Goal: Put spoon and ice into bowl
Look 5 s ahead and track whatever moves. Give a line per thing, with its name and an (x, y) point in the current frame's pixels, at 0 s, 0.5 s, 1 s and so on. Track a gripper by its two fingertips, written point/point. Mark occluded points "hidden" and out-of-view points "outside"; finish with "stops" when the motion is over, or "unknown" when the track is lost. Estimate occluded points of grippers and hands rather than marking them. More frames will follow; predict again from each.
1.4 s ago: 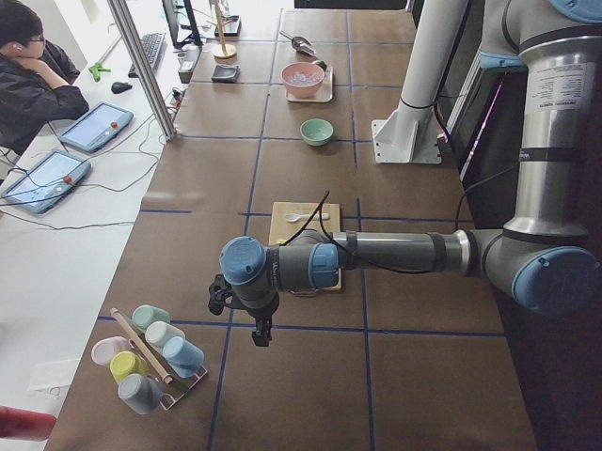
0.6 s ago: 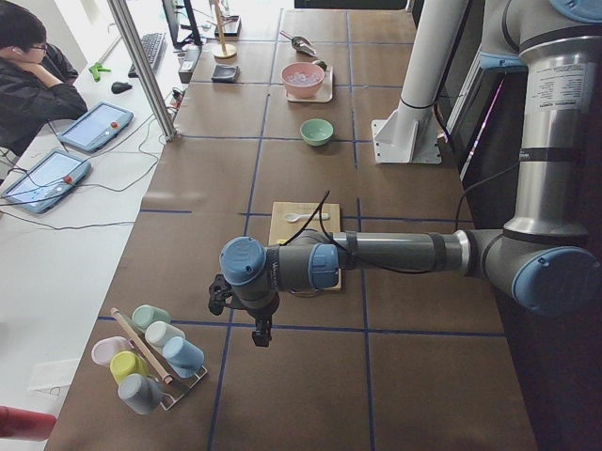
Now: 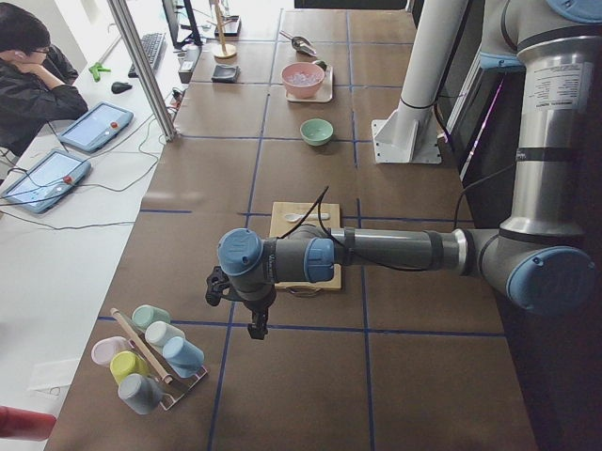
white plastic spoon: (306, 217) (306, 217) (306, 217) (306, 217) (306, 217) (306, 217) (306, 217) (306, 217) (306, 216) (308, 191) (309, 166)
robot's left gripper: (265, 332)/(271, 298) (248, 296)/(257, 265) (262, 246)/(265, 219) (281, 226)/(278, 204) (291, 224)/(287, 204) (301, 222)/(297, 203) (307, 224)/(304, 208) (307, 224)/(305, 211) (307, 223)/(305, 215) (308, 215)/(307, 212) (310, 187)/(309, 184)
robot's right gripper: (308, 4)/outside (305, 4)/outside (304, 6)/(303, 0) (303, 7)/(303, 2) (301, 6)/(301, 2) (296, 8)/(297, 3) stops

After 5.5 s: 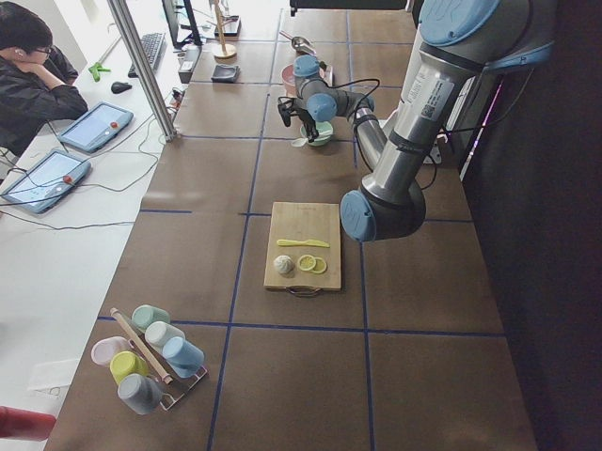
white plastic spoon: (311, 139) (316, 128) (321, 118) (324, 126) stops
robot's left gripper: (313, 143)/(311, 140) (324, 122)/(323, 119) (323, 122)/(322, 120) (326, 129)/(321, 121) (322, 130)/(314, 114) (314, 141)/(309, 123) (310, 150)/(305, 131) stops
robot's right gripper: (294, 17)/(297, 13) (291, 22)/(294, 18) (290, 26)/(293, 21) (289, 28)/(293, 24) (290, 39)/(293, 34) (295, 62)/(297, 54) (303, 78)/(303, 68) (305, 79)/(302, 69) stops

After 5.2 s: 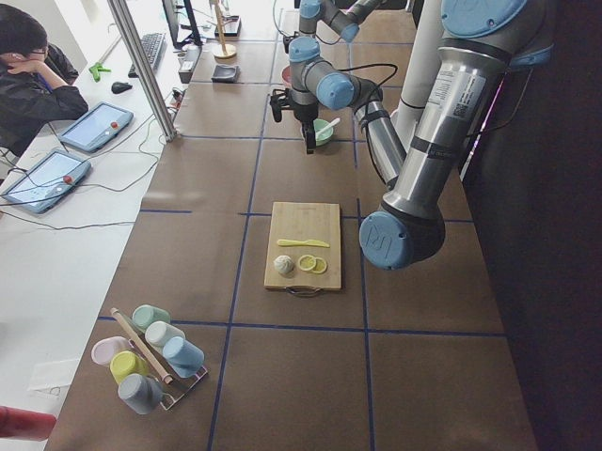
clear ice cube: hidden hidden hidden hidden hidden hidden (312, 115) hidden hidden hidden (314, 136)
robot's left gripper: (311, 154)/(307, 135) (311, 154)/(306, 135) (310, 154)/(306, 135) (306, 167)/(305, 147) (294, 192)/(297, 172) (280, 203)/(281, 182) (270, 215)/(271, 195) (265, 236)/(268, 215) (261, 272)/(268, 246) (275, 301)/(284, 270) (282, 310)/(290, 278)
robot's right gripper: (305, 82)/(303, 74) (305, 81)/(303, 75) (303, 74)/(302, 71) (302, 72)/(302, 69) (306, 90)/(305, 87) (308, 111)/(308, 107) (311, 118)/(311, 115) (312, 119)/(312, 110) (309, 105)/(308, 94) (298, 74)/(296, 63) (290, 36)/(286, 26)

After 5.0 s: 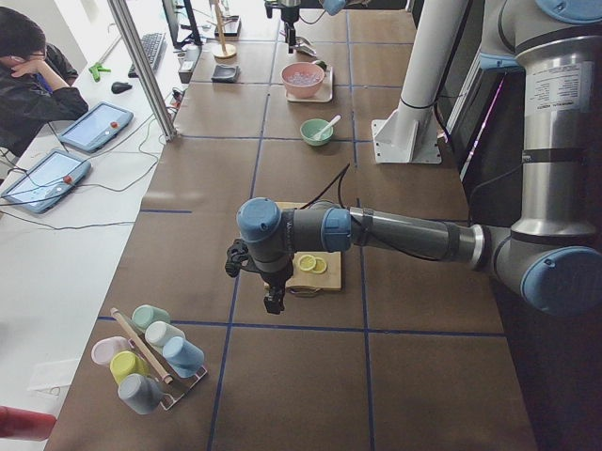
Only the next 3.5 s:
robot's left gripper: (282, 310)/(290, 278) (280, 317)/(287, 284) (277, 320)/(285, 287) (277, 326)/(285, 293) (273, 336)/(281, 302) (273, 339)/(280, 304) (269, 344)/(277, 309) (270, 344)/(277, 309)
robot's right gripper: (290, 38)/(286, 28) (287, 16)/(285, 8) (292, 5)/outside (295, 4)/outside outside stops

